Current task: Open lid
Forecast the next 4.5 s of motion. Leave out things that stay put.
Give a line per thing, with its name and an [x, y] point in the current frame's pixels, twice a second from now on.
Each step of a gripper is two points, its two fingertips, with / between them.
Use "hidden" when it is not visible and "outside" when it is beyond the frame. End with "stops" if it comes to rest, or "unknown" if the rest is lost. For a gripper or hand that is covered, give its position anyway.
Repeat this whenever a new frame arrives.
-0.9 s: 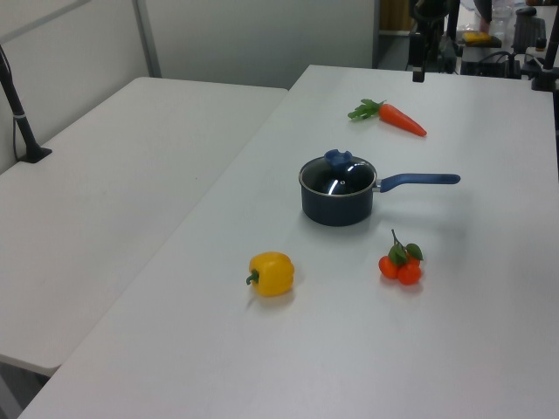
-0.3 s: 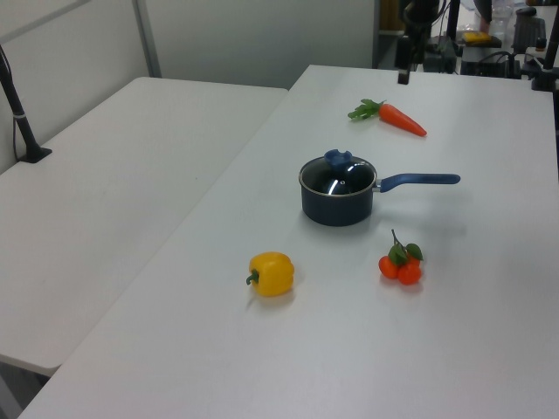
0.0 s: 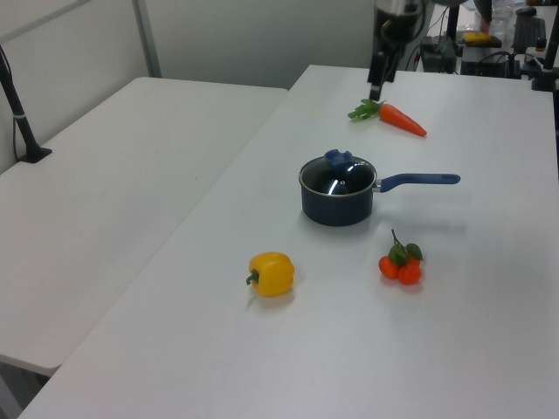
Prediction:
glass lid with blue knob: [338, 174] [338, 174] [338, 174] [338, 174] [338, 174] [346, 158] [374, 142] [412, 141] [407, 160] [404, 162]
gripper: [389, 82]/[376, 99] [353, 119]/[343, 138] [342, 141]/[332, 161] [342, 150]/[333, 168] [344, 153]/[336, 169] [345, 144]/[338, 157] [374, 110]/[365, 121] [418, 123]/[411, 134] [410, 145]/[403, 156] [409, 136]/[399, 152]

